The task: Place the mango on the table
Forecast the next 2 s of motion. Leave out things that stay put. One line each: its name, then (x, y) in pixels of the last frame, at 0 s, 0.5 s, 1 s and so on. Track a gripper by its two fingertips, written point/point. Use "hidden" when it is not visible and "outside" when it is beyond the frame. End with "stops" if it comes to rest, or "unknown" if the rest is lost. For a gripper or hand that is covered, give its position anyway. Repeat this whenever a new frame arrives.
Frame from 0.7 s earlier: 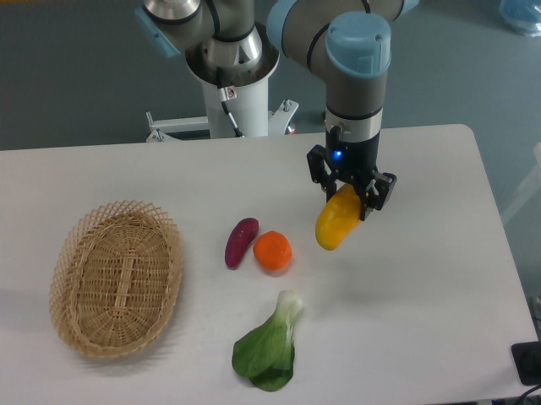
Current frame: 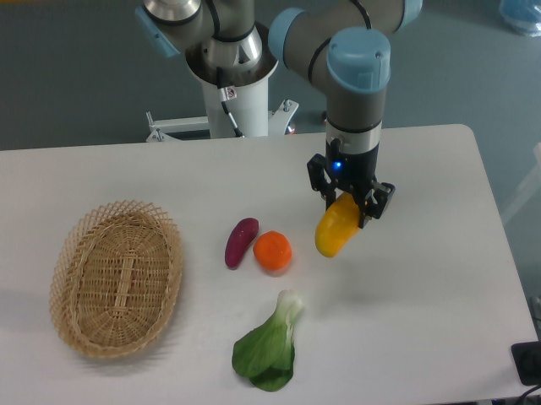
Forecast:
yellow mango: (338, 224) (350, 259) (362, 293) (353, 293) (354, 292)
gripper: (358, 221)/(331, 209) (369, 251)/(342, 239) (388, 295)/(362, 282) (370, 289)/(347, 276) (380, 288)/(341, 266)

